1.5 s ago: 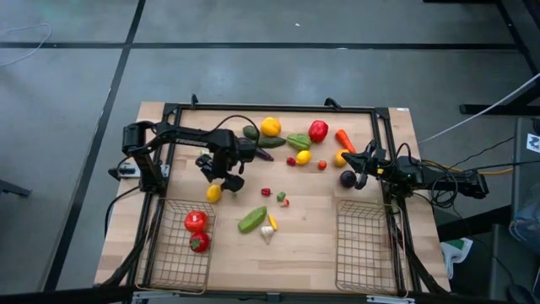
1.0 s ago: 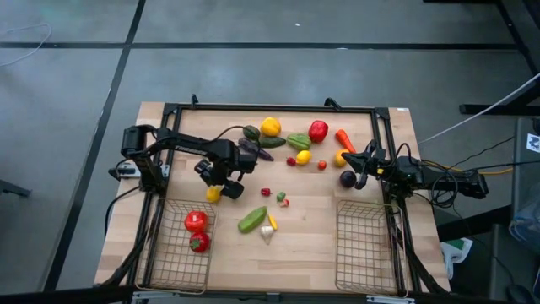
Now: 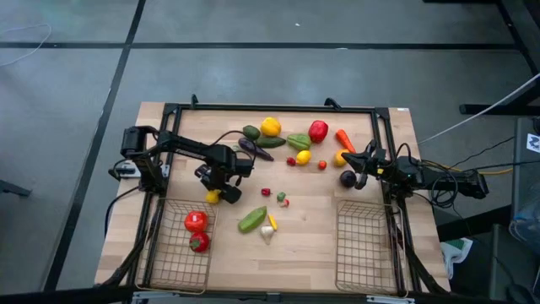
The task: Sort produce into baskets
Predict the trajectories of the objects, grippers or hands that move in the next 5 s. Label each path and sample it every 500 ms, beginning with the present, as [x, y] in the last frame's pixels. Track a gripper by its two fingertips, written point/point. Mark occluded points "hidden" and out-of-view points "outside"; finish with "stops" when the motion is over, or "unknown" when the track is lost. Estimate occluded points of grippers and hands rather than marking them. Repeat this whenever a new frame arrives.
yellow lemon: [213, 195] [214, 194] [216, 193] [191, 222] hidden hidden [208, 225] stops
robot's left gripper: [213, 193]/[221, 199] [220, 187]/[227, 195] [218, 188]/[225, 195] [198, 215]/[203, 225] [202, 220]/[208, 229] [204, 217]/[210, 228] [203, 216]/[209, 231] [199, 214]/[203, 227] [218, 201]/[221, 214] [226, 188]/[230, 200] [227, 183]/[232, 195]

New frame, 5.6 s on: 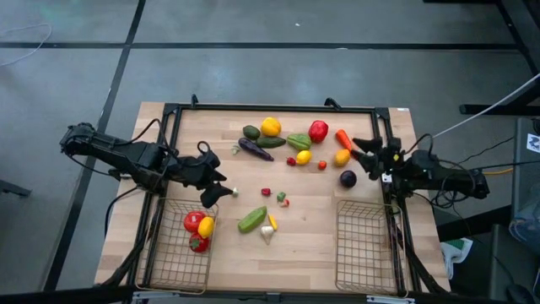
orange carrot: [346, 143] [346, 143] [346, 143] [346, 143] [346, 143] [346, 143] [346, 143] [346, 143] [344, 144] [343, 144] [344, 168]
robot's left gripper: [227, 180]/[233, 192] [233, 167]/[238, 180] [249, 155]/[255, 169] [258, 154]/[263, 169] [258, 155]/[263, 169] [258, 155]/[263, 169] [258, 155]/[263, 169] [258, 155]/[263, 169] [258, 155]/[263, 170] [259, 160]/[263, 175] [259, 160]/[263, 175]
robot's right gripper: [352, 149]/[353, 139] [353, 136]/[362, 129] [345, 131]/[358, 126] [341, 137]/[354, 133] [339, 137]/[351, 133] [339, 137]/[351, 133] [337, 140]/[350, 138] [336, 140]/[349, 138] [338, 138]/[345, 136] [334, 138]/[341, 137] [329, 137]/[335, 136]

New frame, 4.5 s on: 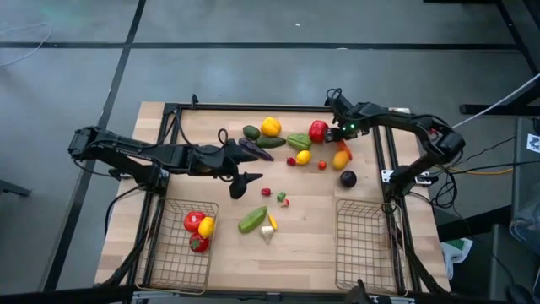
orange carrot: [343, 144] [344, 168] [345, 192] [352, 211] [368, 225] [366, 225] hidden hidden hidden [359, 226] [359, 226]
robot's right gripper: [334, 138]/[341, 137] [329, 137]/[335, 136] [333, 174]/[335, 170] [349, 221]/[350, 214] [361, 229]/[361, 221] [359, 231]/[360, 220] [363, 239]/[365, 223] [367, 268]/[364, 254] [358, 282]/[355, 271] [304, 244]/[301, 228] [279, 235]/[280, 218]

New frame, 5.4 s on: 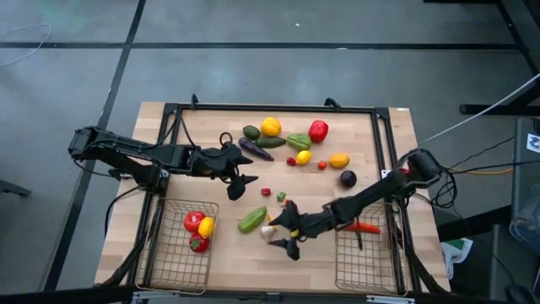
robot's left gripper: [254, 163]/[258, 177] [254, 163]/[258, 177] [254, 162]/[258, 178] [253, 163]/[257, 178] [252, 164]/[256, 179] [252, 164]/[256, 179] [257, 168]/[261, 183] [268, 173]/[273, 187] stops
robot's right gripper: [268, 242]/[269, 224] [260, 239]/[263, 221] [264, 238]/[268, 220] [266, 237]/[269, 220] [265, 237]/[267, 227] [271, 240]/[271, 228] [297, 244]/[296, 231] [320, 262]/[317, 248] [349, 247]/[350, 235] [361, 229]/[363, 218] [361, 229]/[362, 218]

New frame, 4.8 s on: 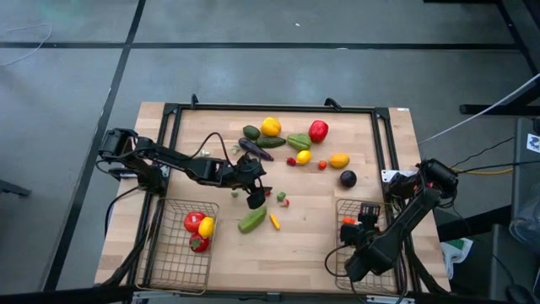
small dark red pepper: [266, 192] [266, 192] [266, 192] hidden hidden hidden hidden [298, 216] [302, 217] stops
robot's left gripper: [267, 174]/[273, 188] [267, 176]/[272, 190] [264, 181]/[269, 195] [264, 181]/[268, 193] [265, 184]/[267, 191] [277, 186]/[279, 193] [296, 206]/[295, 214] [300, 215]/[299, 222] [305, 216]/[303, 223] stops
robot's right gripper: [361, 229]/[362, 218] [360, 232]/[362, 215] [360, 234]/[362, 214] [361, 234]/[362, 214] [354, 236]/[358, 215] [323, 229]/[330, 207] [305, 225]/[306, 202] [302, 230]/[297, 208] [302, 229]/[297, 208] [301, 224]/[298, 213] [300, 223]/[299, 215]

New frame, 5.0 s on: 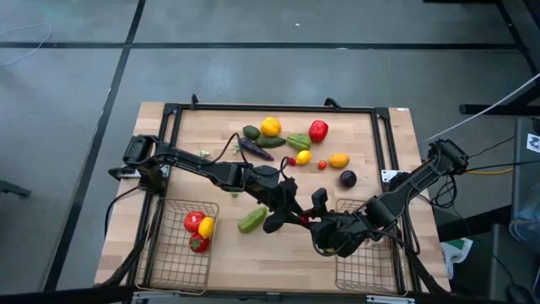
robot's left gripper: [305, 217]/[303, 224] [305, 217]/[303, 224] [304, 217]/[303, 224] [307, 214]/[304, 225] [306, 205]/[304, 218] [302, 204]/[299, 217] [300, 204]/[297, 217] [294, 195]/[291, 208] [285, 190]/[285, 202] [282, 187]/[283, 199] [282, 190]/[282, 198]
robot's right gripper: [300, 223]/[299, 215] [300, 223]/[298, 215] [300, 224]/[298, 216] [301, 225]/[299, 217] [316, 228]/[314, 219] [352, 236]/[351, 228] [358, 232]/[358, 224] [357, 235]/[357, 220] [355, 237]/[355, 222] [354, 237]/[354, 223] [347, 241]/[346, 227]

